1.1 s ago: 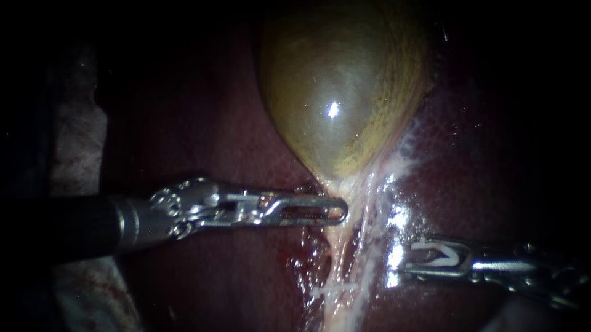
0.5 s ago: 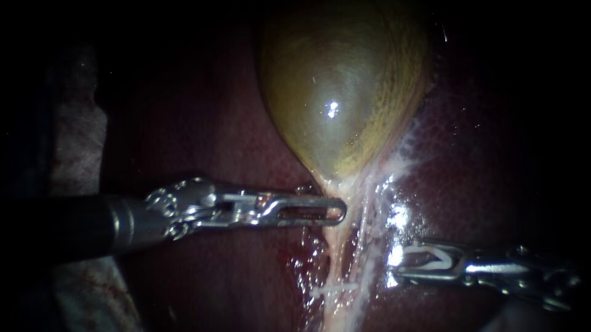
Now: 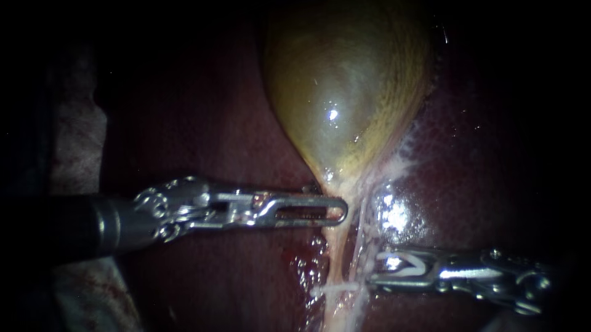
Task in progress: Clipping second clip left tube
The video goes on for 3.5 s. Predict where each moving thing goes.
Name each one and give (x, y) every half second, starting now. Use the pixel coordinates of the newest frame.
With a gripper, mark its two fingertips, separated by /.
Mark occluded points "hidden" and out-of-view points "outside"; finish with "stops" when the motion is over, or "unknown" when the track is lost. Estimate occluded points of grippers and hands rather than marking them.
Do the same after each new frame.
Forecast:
white surgical clip: (400, 267) (371, 272) (363, 270) (361, 272) (355, 274) (343, 276) (333, 276) (329, 276)
right gripper: (377, 252)/(366, 282) (349, 256)/(338, 287) (345, 254)/(332, 284) (343, 256)/(331, 286) (336, 259)/(324, 288) (323, 263)/(313, 291) (312, 265)/(306, 287) (305, 269)/(303, 279)

